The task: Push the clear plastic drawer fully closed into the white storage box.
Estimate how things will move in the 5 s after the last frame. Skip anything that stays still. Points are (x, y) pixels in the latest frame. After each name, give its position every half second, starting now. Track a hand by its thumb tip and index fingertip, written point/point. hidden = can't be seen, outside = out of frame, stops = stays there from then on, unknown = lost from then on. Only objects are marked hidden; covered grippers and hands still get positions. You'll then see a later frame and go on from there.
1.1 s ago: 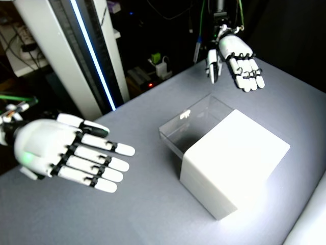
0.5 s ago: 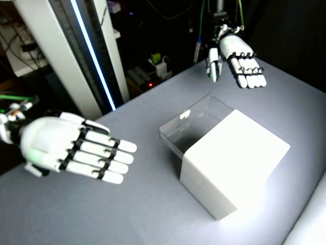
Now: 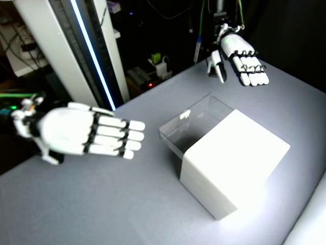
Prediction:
clear plastic drawer: (205, 137) (205, 137) (205, 137) (205, 137) (205, 137) (207, 138) (222, 152) (230, 159) stops
left white robot hand: (114, 114)/(144, 126) (127, 103)/(159, 108) (137, 101)/(172, 101) (146, 98)/(185, 94) (146, 99)/(185, 96) (149, 99)/(188, 94) (153, 104)/(197, 103) (159, 110)/(204, 114) (162, 113)/(207, 114) (148, 110)/(188, 114) (134, 108)/(169, 114)
right white robot hand: (223, 82)/(247, 85) (226, 79)/(254, 79) (227, 78)/(255, 78) (227, 78)/(257, 77) (227, 77)/(257, 75) (228, 77)/(257, 75) (228, 77)/(257, 76) (228, 77)/(257, 76) (228, 77)/(256, 76) (227, 75)/(257, 74) (227, 74)/(257, 72)

